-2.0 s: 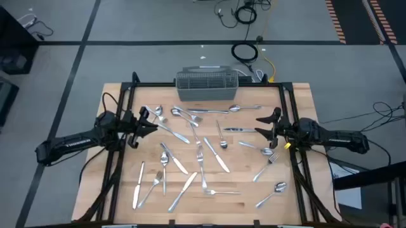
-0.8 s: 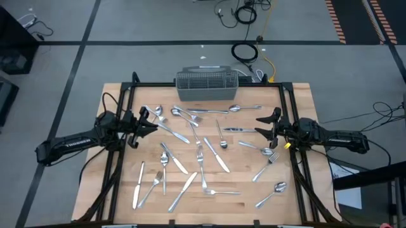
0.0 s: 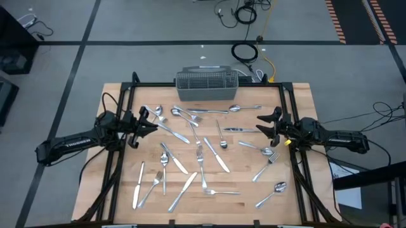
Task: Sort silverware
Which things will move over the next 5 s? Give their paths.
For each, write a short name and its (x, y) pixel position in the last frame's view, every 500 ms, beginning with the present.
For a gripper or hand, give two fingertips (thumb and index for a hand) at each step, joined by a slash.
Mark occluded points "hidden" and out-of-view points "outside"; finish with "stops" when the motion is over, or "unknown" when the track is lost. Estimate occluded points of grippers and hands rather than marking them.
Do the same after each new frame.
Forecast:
robot's left gripper: (159, 127)/(158, 130) (159, 124)/(158, 126) (157, 123)/(156, 125) (141, 106)/(139, 107) (145, 98)/(144, 99) (160, 107)/(161, 109) (154, 110)/(158, 114) (153, 113)/(157, 119) (154, 110)/(154, 117) stops
robot's right gripper: (256, 125)/(257, 117) (257, 123)/(257, 117) (260, 118)/(259, 114) (263, 113)/(262, 109) (262, 113)/(261, 109) (260, 114)/(260, 110) (256, 117)/(258, 113) stops

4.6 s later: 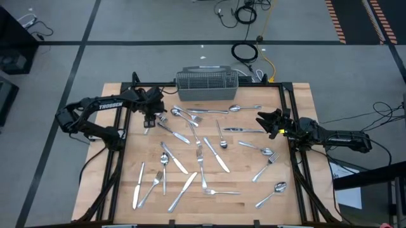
silver fork: (157, 115) (156, 115) (155, 114) (159, 106) (167, 71) (169, 62) (170, 70) (174, 73) (177, 77) (179, 80) (179, 80)
robot's left gripper: (155, 109)/(155, 116) (154, 109)/(153, 116) (155, 114)/(155, 114) (158, 106)/(158, 106) (167, 61)/(167, 61) (177, 70)/(177, 70) (173, 72)/(173, 72) (179, 76)/(179, 76) (180, 79)/(180, 79) (178, 78)/(182, 80) (180, 75)/(184, 80)

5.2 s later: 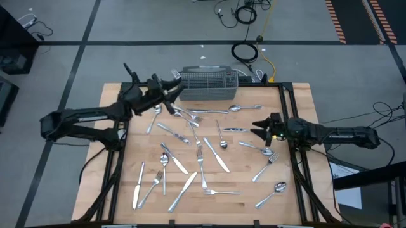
silver spoon: (257, 148) (257, 148) (257, 148) (257, 148) (251, 134) (239, 91) hidden hidden hidden hidden (227, 80)
robot's left gripper: (181, 81)/(184, 87) (177, 91)/(179, 97) (172, 100)/(174, 106) (172, 102)/(174, 108) (172, 102)/(174, 108) (170, 99)/(173, 106) stops
robot's right gripper: (250, 130)/(252, 124) (254, 145)/(257, 137) (256, 149)/(258, 141) (259, 150)/(259, 150) (254, 137)/(254, 137) (257, 84)/(257, 84) (247, 71)/(247, 71) (243, 71)/(243, 71) (243, 76)/(241, 75) (244, 80)/(240, 75) (239, 94)/(240, 86)

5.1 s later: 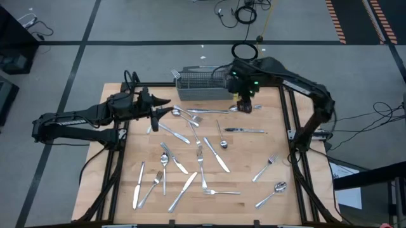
silver fork: (202, 167) (202, 167) (202, 167) (202, 167) (202, 167) (202, 167) (202, 165) hidden hidden (169, 73) (166, 65)
robot's left gripper: (172, 102)/(174, 108) (174, 107)/(174, 113) (180, 129)/(179, 135) (191, 158)/(187, 164) (203, 164)/(198, 168) (205, 165)/(200, 168) (202, 165)/(201, 166) (203, 152)/(203, 152) (190, 114)/(190, 114) (170, 72)/(170, 72) (167, 62)/(167, 62)
robot's right gripper: (237, 107)/(238, 100) (222, 148)/(223, 140) (222, 169)/(223, 162) (235, 184)/(236, 176) (245, 197)/(245, 188) (247, 200)/(247, 191) (244, 199)/(245, 190) (240, 194)/(241, 185) (238, 187)/(239, 178) stops

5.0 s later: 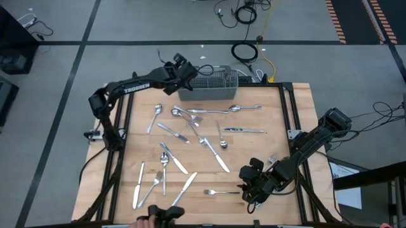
silver fork: (166, 65) (174, 72) (178, 78) stops
silver fork: (151, 189) (151, 189) (151, 189) (151, 189) (151, 189) (151, 189) (151, 189) (151, 189) (153, 189) (165, 188) (181, 168)
hand on the left: (159, 226)/(153, 216) (169, 227)/(164, 219) (171, 227)/(166, 221) outside outside outside outside outside outside outside outside
robot's left gripper: (167, 62)/(167, 62) (174, 70)/(174, 70) (177, 71)/(173, 74) (174, 63)/(174, 70) (161, 107)/(163, 112) (164, 153)/(167, 157) (156, 168)/(158, 172) (156, 170)/(158, 174) (160, 170)/(161, 172) (168, 174)/(168, 174) (183, 154)/(183, 154)
robot's right gripper: (237, 185)/(239, 177) (237, 185)/(239, 177) (237, 186)/(239, 177) (236, 183)/(238, 174) (233, 176)/(236, 168) stops

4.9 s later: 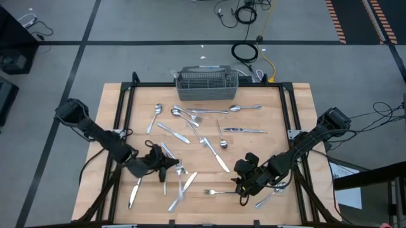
silver fork: (180, 179) (185, 121) (173, 77) (177, 79) stops
small silver fork: (197, 135) (197, 135) (197, 135) (197, 135) (197, 135) (197, 135) (197, 135) (197, 135) (197, 135) (197, 135) (198, 108)
robot's left gripper: (180, 161)/(180, 161) (177, 105)/(177, 105) (166, 64)/(166, 64) (176, 65)/(176, 65) (176, 67)/(178, 70) (183, 74)/(186, 78) (195, 117)/(194, 122) (199, 130)/(197, 134) (198, 132)/(196, 135) (198, 136)/(196, 138) (198, 135)/(198, 136)
robot's right gripper: (231, 179)/(234, 171) (230, 175)/(233, 167) (226, 166)/(230, 160) (226, 165)/(230, 158) (225, 163)/(231, 155) (226, 158)/(232, 151) (221, 165)/(227, 158) (220, 169)/(226, 162) stops

